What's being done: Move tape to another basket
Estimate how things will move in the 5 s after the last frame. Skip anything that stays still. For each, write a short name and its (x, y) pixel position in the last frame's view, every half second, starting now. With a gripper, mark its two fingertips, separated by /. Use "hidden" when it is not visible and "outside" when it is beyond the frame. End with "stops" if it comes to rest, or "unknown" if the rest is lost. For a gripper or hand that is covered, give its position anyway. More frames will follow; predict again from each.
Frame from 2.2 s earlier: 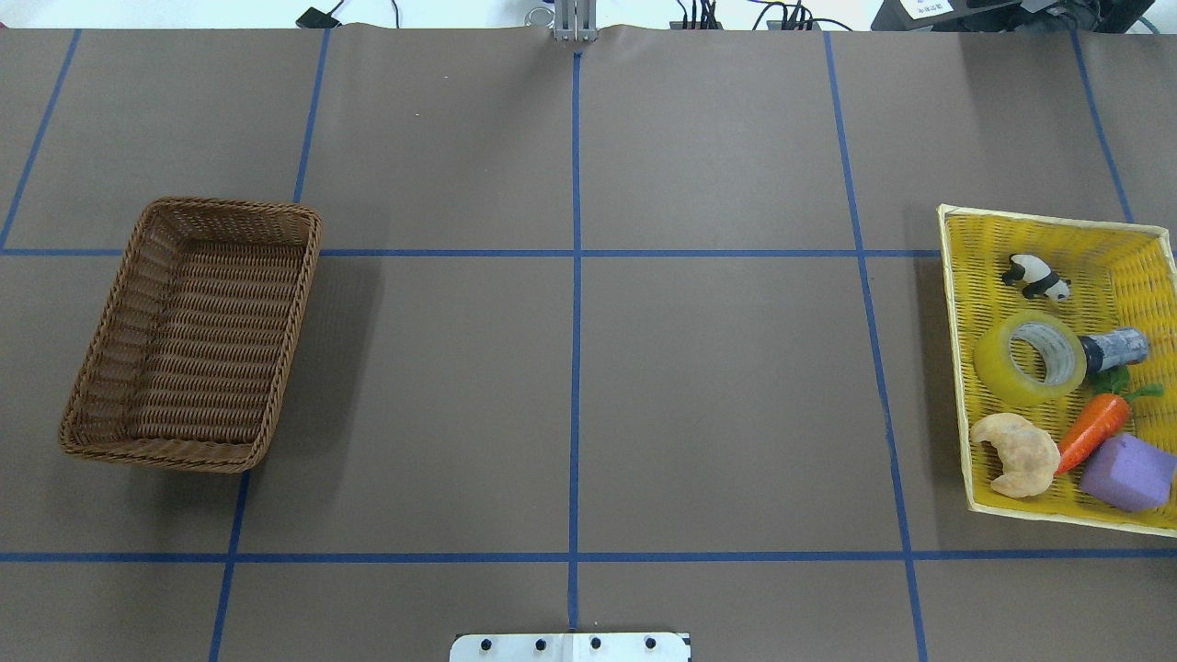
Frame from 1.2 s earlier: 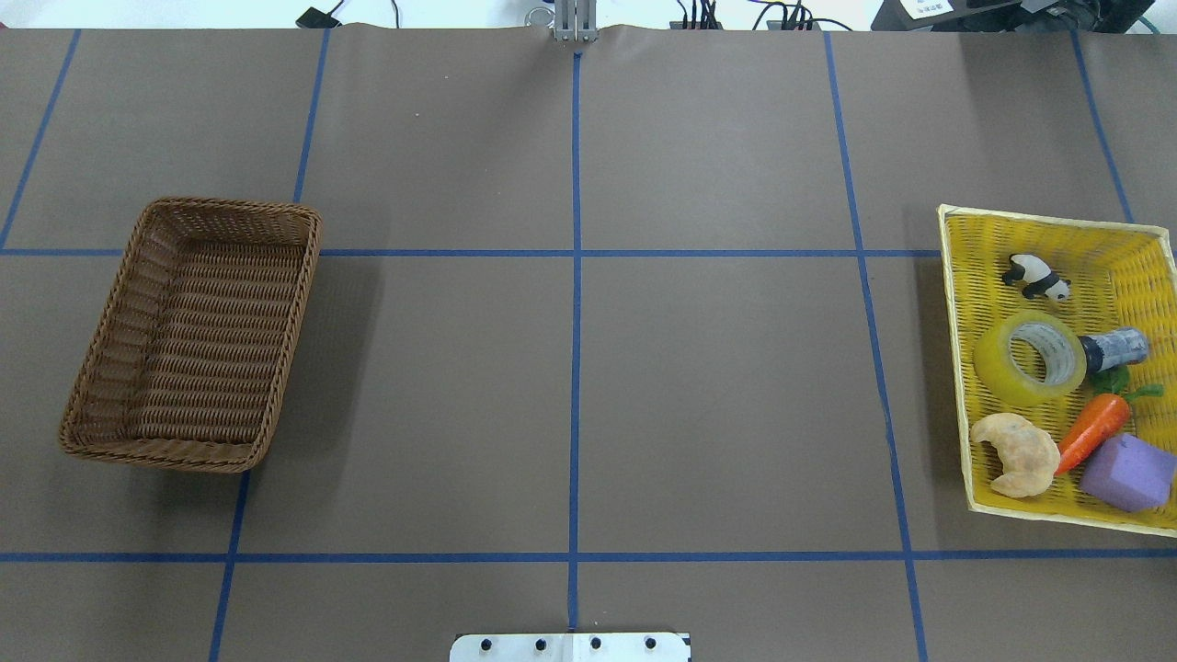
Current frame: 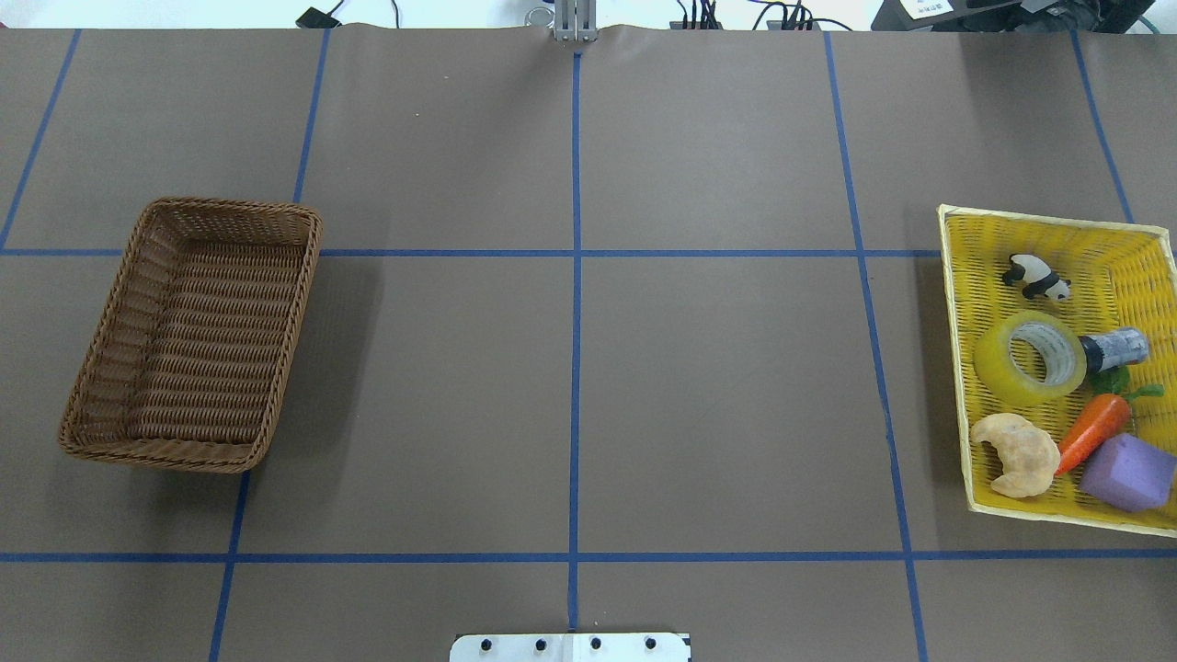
yellow tape roll: (1030, 359) (1030, 359) (1030, 359) (1030, 359) (1030, 359) (1030, 359) (1030, 359) (1030, 359) (1030, 354) (1030, 341) (1012, 302)
robot's right gripper: outside (1132, 263)/outside (1051, 295)/(1089, 255) (1029, 315)/(1066, 276) (1024, 323)/(1052, 279) (1022, 324)/(1040, 292) (1031, 331)/(1047, 302) (1037, 338)/(1053, 311) (1040, 337)/(1051, 318) (1036, 330)/(1042, 320) (1048, 298)/(1053, 289)

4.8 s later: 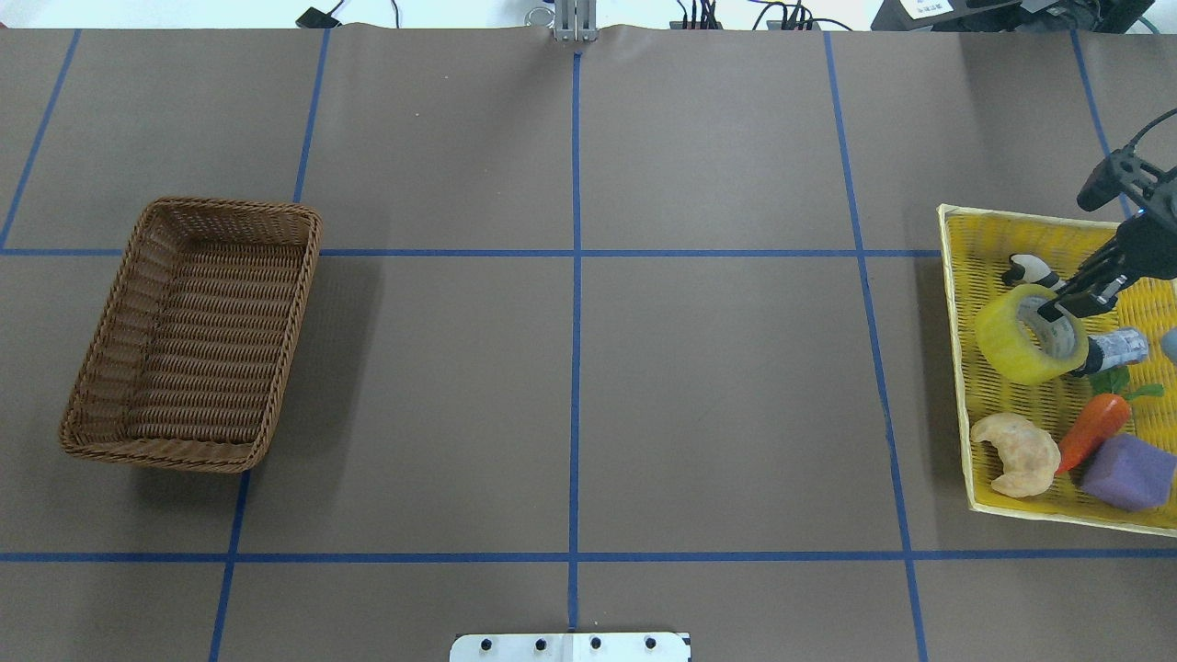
yellow tape roll: (1030, 335) (991, 265) (952, 196) (904, 127) (832, 113) (731, 133) (616, 193) (562, 245) (544, 274) (545, 275) (553, 289)
robot's left gripper: outside outside outside outside outside (93, 92)/(109, 14) (219, 147)/(250, 61) (311, 197)/(345, 104) (364, 208)/(364, 91) (354, 174)/(312, 34) (383, 199)/(332, 55)
robot's right gripper: (1042, 316)/(1047, 307) (1035, 270)/(1042, 263) (977, 195)/(988, 194) (931, 135)/(942, 140) (852, 130)/(859, 140) (763, 152)/(770, 166) (638, 232)/(648, 247) (587, 291)/(596, 305) (579, 307)/(587, 321) (579, 306)/(586, 320) (581, 320)/(587, 333)

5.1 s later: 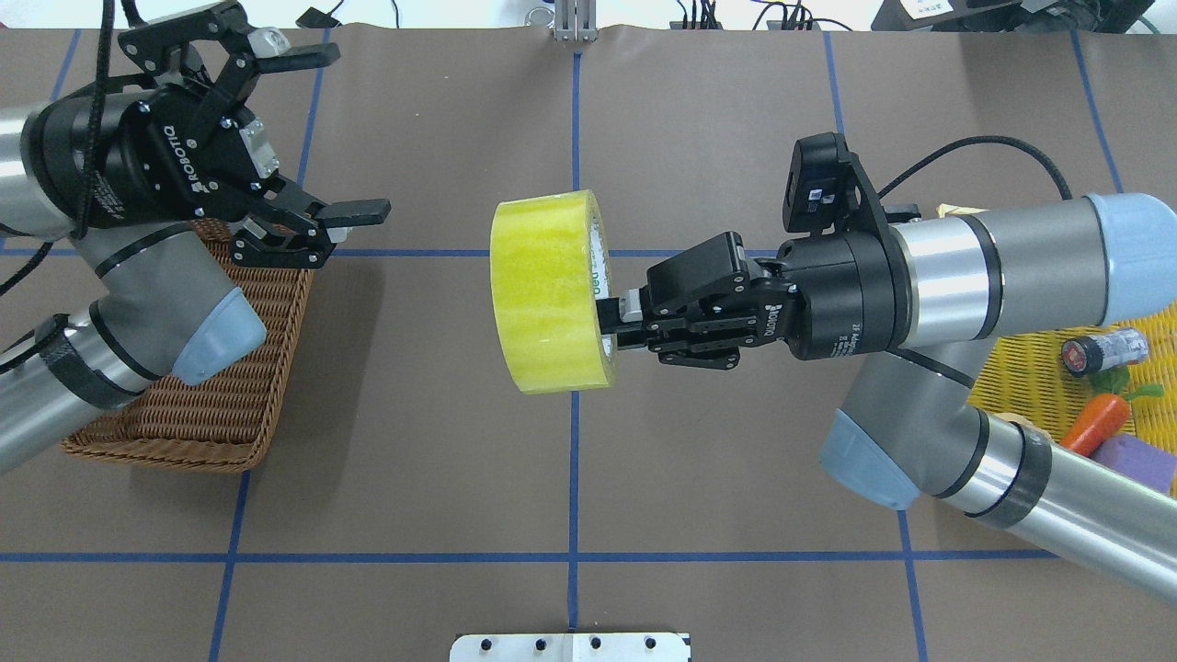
yellow tape roll: (554, 291) (549, 280) (541, 279) (524, 295) (521, 298) stops
robot's left gripper: (387, 203)/(336, 59) (418, 234)/(366, 88) (455, 262)/(411, 120) (471, 266)/(432, 126) (483, 275)/(447, 136) (504, 288)/(472, 149) (521, 283)/(493, 150) (525, 276)/(501, 159) (525, 267)/(507, 172) (525, 256)/(511, 188) (524, 241)/(518, 208)
robot's right gripper: (581, 321)/(586, 334) (578, 312)/(582, 325) (570, 309)/(574, 323) (552, 326)/(557, 340) (549, 329)/(554, 342) (543, 332)/(548, 346) (540, 334)/(545, 348) (540, 335)/(545, 349) (543, 337)/(548, 351) (544, 331)/(553, 357) (555, 311)/(573, 372)

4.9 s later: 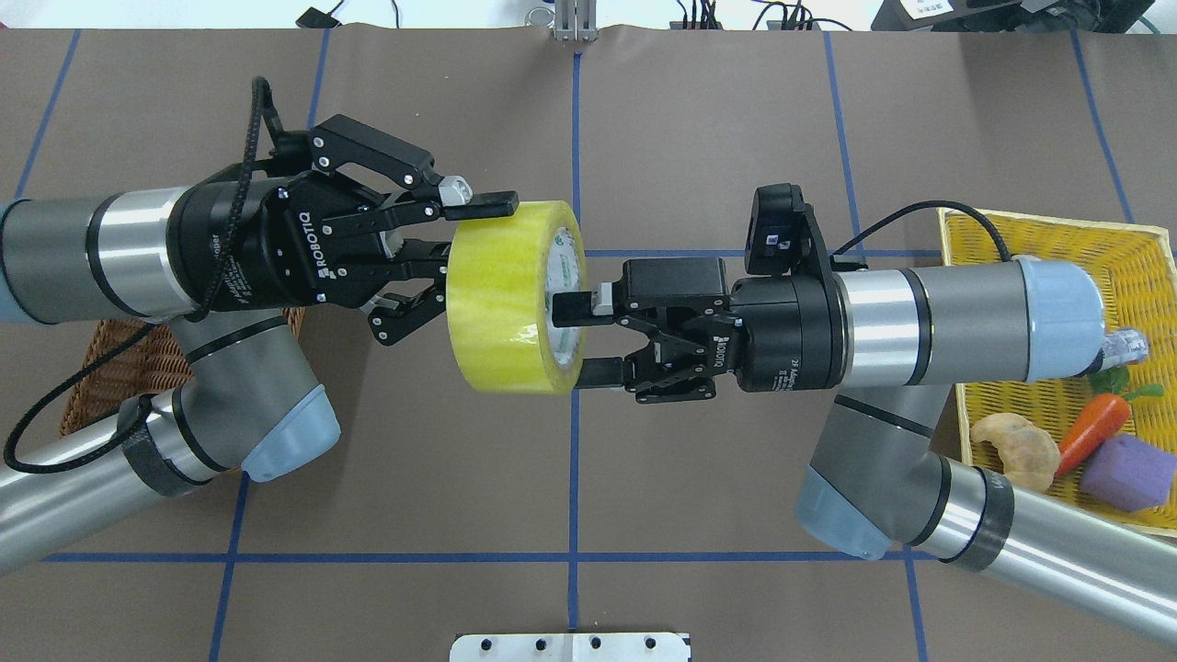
yellow tape roll: (517, 298) (501, 308) (478, 307) (423, 240) (330, 106) (219, 40) (119, 54) (82, 113) (133, 235) (157, 295) (176, 325)
robot's left gripper: (525, 247)/(516, 201) (518, 245)/(511, 212) (486, 260)/(479, 228) (434, 206)/(427, 182) (339, 75)/(339, 59) (225, 0)/outside (126, 24)/(139, 19) (116, 112)/(132, 110) (175, 246)/(192, 246) (197, 296)/(214, 296) (198, 307)/(217, 307)
robot's right gripper: (551, 316)/(567, 369) (568, 310)/(585, 370) (649, 256)/(662, 314) (738, 139)/(749, 191) (832, 4)/(861, 54) outside/(964, 5) (973, 38)/(1047, 36) (989, 128)/(1064, 120) (1014, 186)/(1089, 176) (1111, 226)/outside outside

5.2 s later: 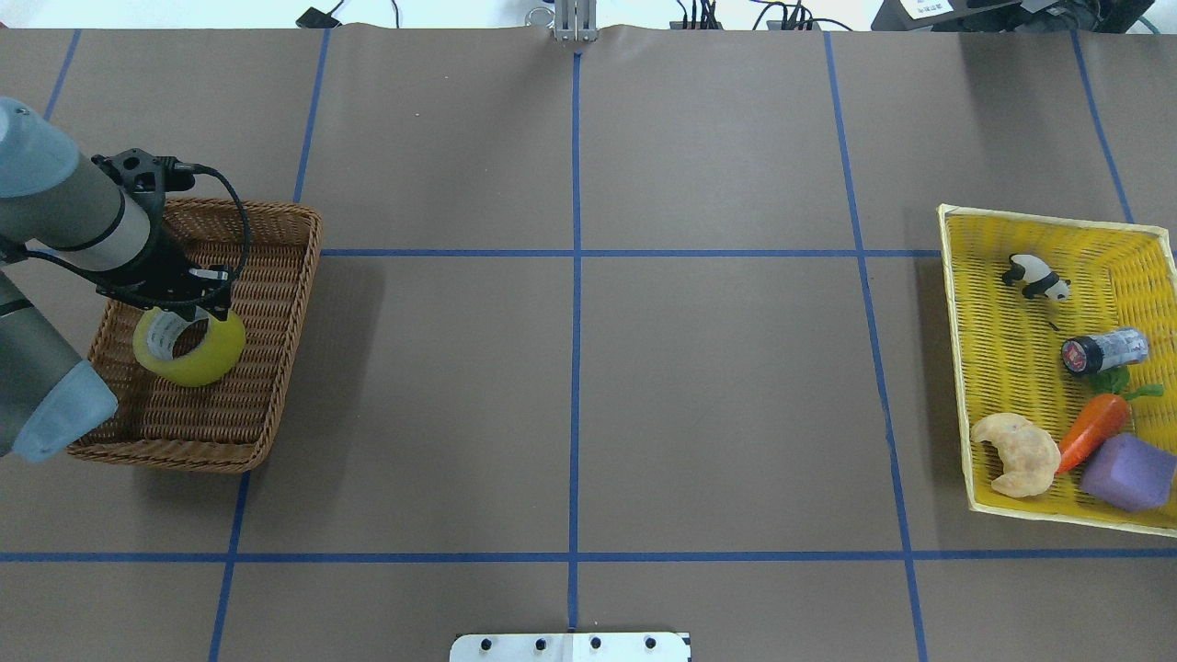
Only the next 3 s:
robot's left gripper: (195, 314)/(226, 313) (175, 300)/(249, 301) (98, 243)/(175, 252) outside outside outside outside

